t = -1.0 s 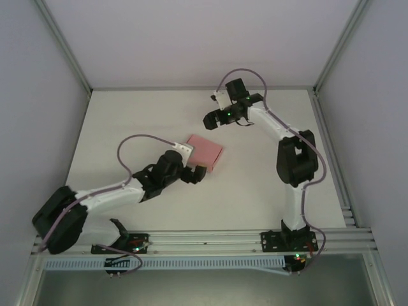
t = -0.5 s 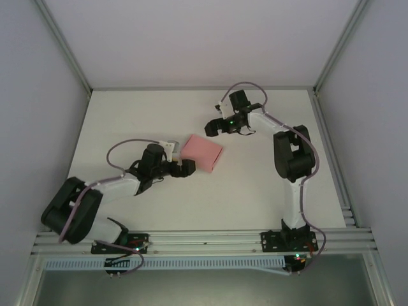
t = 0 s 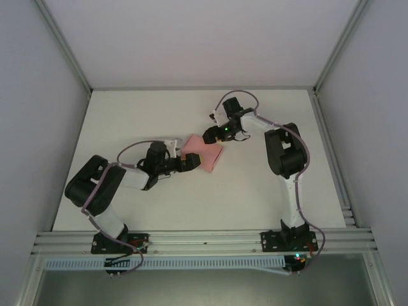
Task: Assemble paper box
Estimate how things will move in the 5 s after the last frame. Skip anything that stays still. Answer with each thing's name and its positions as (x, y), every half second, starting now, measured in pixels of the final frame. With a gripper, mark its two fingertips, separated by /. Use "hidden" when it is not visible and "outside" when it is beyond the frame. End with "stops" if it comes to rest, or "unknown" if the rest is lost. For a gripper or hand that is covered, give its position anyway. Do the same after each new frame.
pink paper box: (202, 152) (205, 149) (207, 149) (207, 147) (207, 145) (207, 144) (204, 149) (201, 154) stops
robot's left gripper: (191, 161)/(203, 158) (197, 157)/(204, 154) (197, 155)/(203, 152) (197, 151)/(203, 147) (200, 143)/(200, 143) (196, 146)/(202, 144) (189, 153)/(207, 150) (187, 159)/(205, 157) (191, 170)/(206, 166) (194, 169)/(203, 166) (200, 166)/(201, 166)
robot's right gripper: (204, 141)/(215, 139) (205, 140)/(211, 139) (207, 141)/(212, 140) (209, 139)/(213, 139) (209, 136)/(213, 136) (211, 138)/(215, 139) (207, 145)/(212, 145) (204, 148)/(209, 148) stops

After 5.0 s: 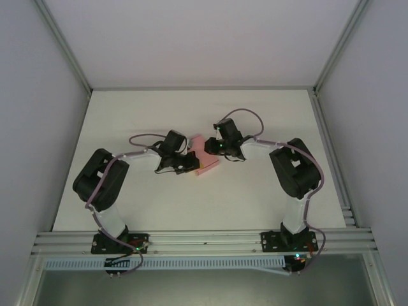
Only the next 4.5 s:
pink paper box: (201, 154) (202, 154) (197, 158) stops
robot's left gripper: (200, 166)/(201, 166) (198, 166)/(203, 165) (190, 170)/(200, 168) (186, 172)/(199, 172) (190, 173)/(197, 172) (190, 172)/(197, 171) (180, 164)/(197, 164) (120, 140)/(143, 132) (95, 157)/(117, 148) (110, 145)/(132, 142)
robot's right gripper: (205, 148)/(208, 148) (205, 147)/(208, 147) (201, 151)/(204, 151) (200, 153)/(202, 153) (199, 152)/(202, 152) (200, 151)/(202, 151) (201, 148)/(207, 149) (213, 123)/(234, 124) (271, 152)/(294, 155) (278, 139)/(301, 144)

